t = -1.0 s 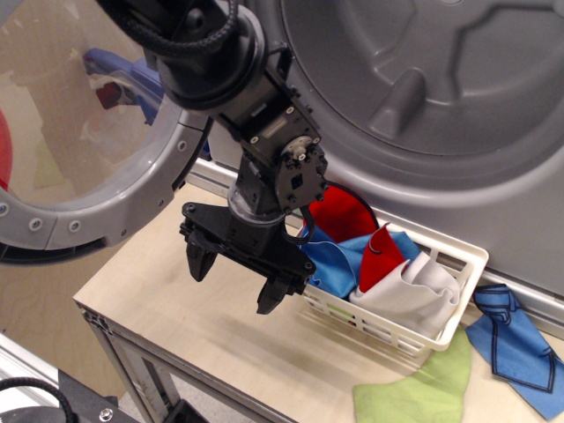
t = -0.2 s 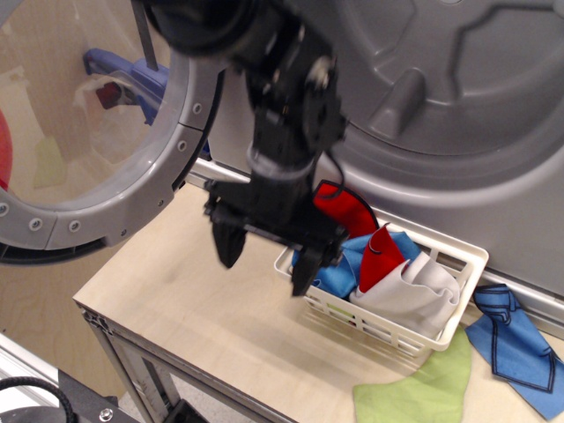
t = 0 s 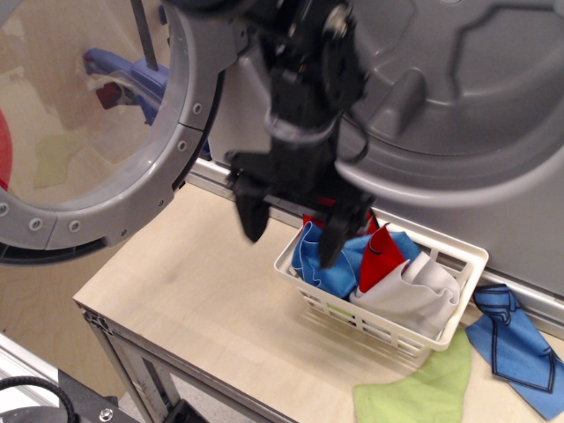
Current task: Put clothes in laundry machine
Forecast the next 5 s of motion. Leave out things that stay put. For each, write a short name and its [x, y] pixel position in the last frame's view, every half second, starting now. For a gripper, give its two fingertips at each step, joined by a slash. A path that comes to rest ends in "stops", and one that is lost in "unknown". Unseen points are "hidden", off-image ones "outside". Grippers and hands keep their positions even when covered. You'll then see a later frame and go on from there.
plain blue cloth: [347, 260] [347, 260] [347, 260] [343, 265] [341, 271] [340, 268] [340, 262] [361, 185] [397, 106] [404, 87] [418, 87]
red cloth with black trim: [383, 264] [383, 264] [383, 264] [375, 266] [373, 269] [378, 268] [398, 259] [437, 180] [471, 102] [474, 104] [481, 108]
white cloth: [409, 298] [409, 298] [409, 298] [404, 294] [402, 295] [402, 297] [407, 306] [420, 253] [416, 187] [394, 155] [386, 146]
red cloth with black trim: [344, 244] [344, 245] [344, 246] [342, 249] [342, 251] [341, 252] [334, 257] stops
black robot gripper: [254, 241]/[325, 267] [294, 244]/[364, 264] [334, 246]/[404, 262] [323, 252]/[398, 268] [329, 264]/[392, 274] [347, 259]/[375, 265] [359, 241]/[375, 245] [383, 162]/[399, 164] [412, 81]/[427, 83] [420, 72]/[436, 73] [433, 79]/[449, 81]

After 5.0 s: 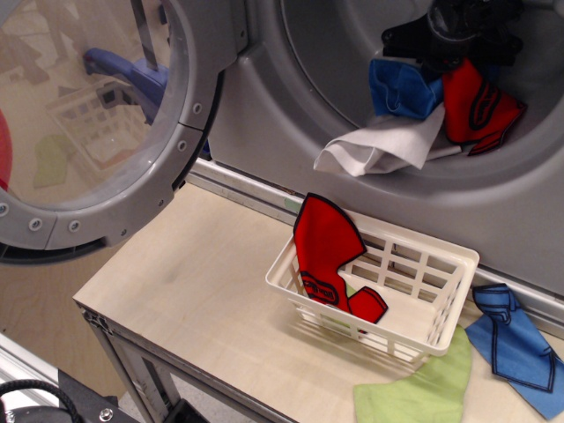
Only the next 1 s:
plain blue cloth: [418, 87] [427, 96] [449, 97]
red cloth with black trim: [481, 108] [480, 125] [482, 147]
white cloth: [386, 146] [375, 162] [368, 176]
black robot gripper: [433, 79]/[449, 81] [398, 119]/[454, 125] [364, 166]/[443, 174]

